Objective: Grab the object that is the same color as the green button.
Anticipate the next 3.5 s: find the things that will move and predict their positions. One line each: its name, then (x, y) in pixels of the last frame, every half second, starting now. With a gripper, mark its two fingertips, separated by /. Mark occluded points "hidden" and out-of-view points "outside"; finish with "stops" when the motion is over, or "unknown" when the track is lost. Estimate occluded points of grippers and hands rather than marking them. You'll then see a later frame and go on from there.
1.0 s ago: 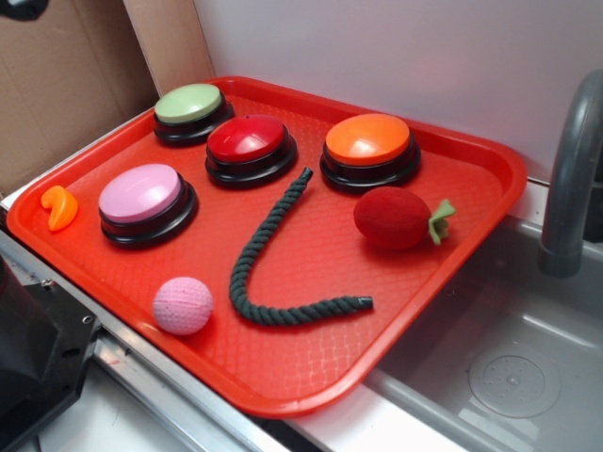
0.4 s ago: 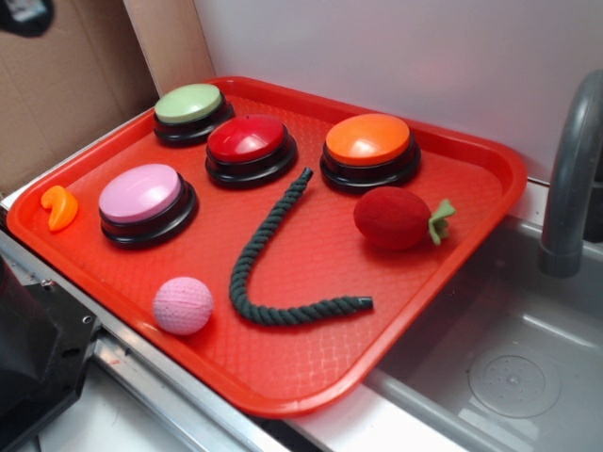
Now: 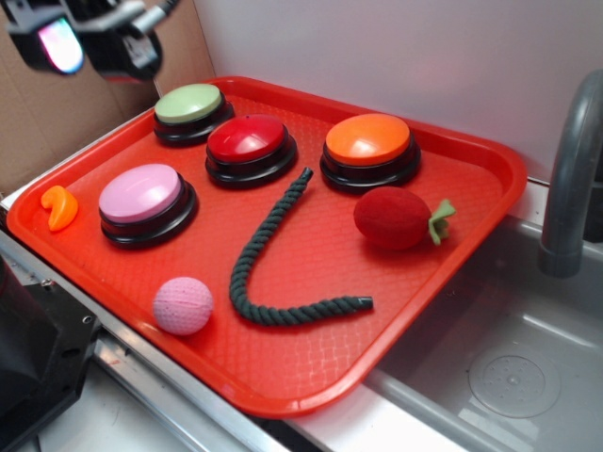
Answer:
dark green rope: (245, 266) (245, 266) (245, 266) (245, 266) (245, 266) (246, 269) (231, 264) (194, 217)
robot's right gripper: (86, 77)/(145, 78) (162, 160)/(230, 152) (211, 222)/(282, 217) (230, 258)/(301, 256) (242, 270)/(306, 270) (250, 272)/(286, 270) (248, 254)/(268, 254) (217, 167)/(234, 170)

